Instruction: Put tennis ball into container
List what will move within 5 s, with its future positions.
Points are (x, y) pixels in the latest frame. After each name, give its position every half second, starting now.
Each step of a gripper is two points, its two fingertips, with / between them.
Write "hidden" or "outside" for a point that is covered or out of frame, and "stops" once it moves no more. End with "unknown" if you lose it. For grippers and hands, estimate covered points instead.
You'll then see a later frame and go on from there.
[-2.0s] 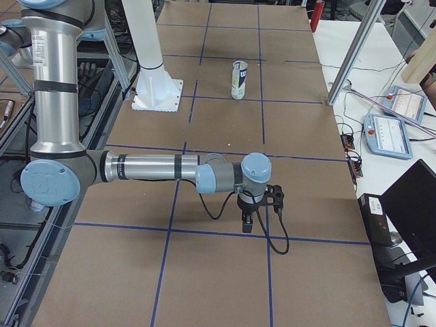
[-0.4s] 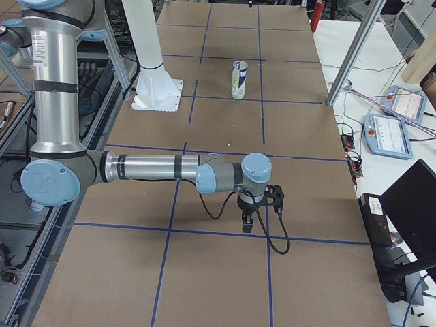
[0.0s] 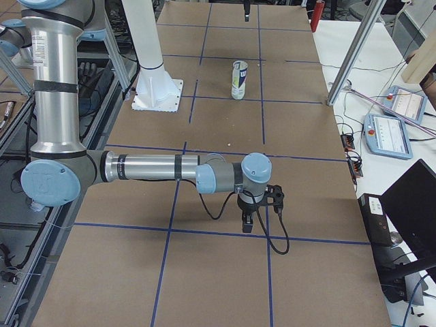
robot's left gripper: (245, 20)/(245, 24) (244, 40)/(244, 46) (240, 54)/(239, 61) (239, 61)/(238, 68) (239, 65)/(238, 73) (238, 69)/(237, 76) (238, 69)/(237, 76) (239, 65)/(239, 70) (241, 44)/(241, 50) (240, 32)/(240, 37) (240, 48)/(241, 53)

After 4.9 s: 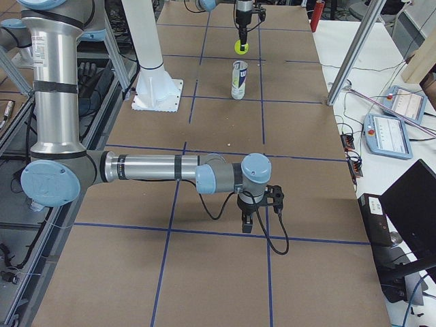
yellow tennis ball: (241, 47) (242, 55) (241, 63) (239, 72) stops
robot's left gripper: (240, 46)/(241, 52) (241, 55)/(242, 60) (240, 58)/(241, 64) (239, 54)/(240, 62) (246, 41)/(245, 47) (260, 18)/(259, 25) outside/(263, 0) outside outside stops

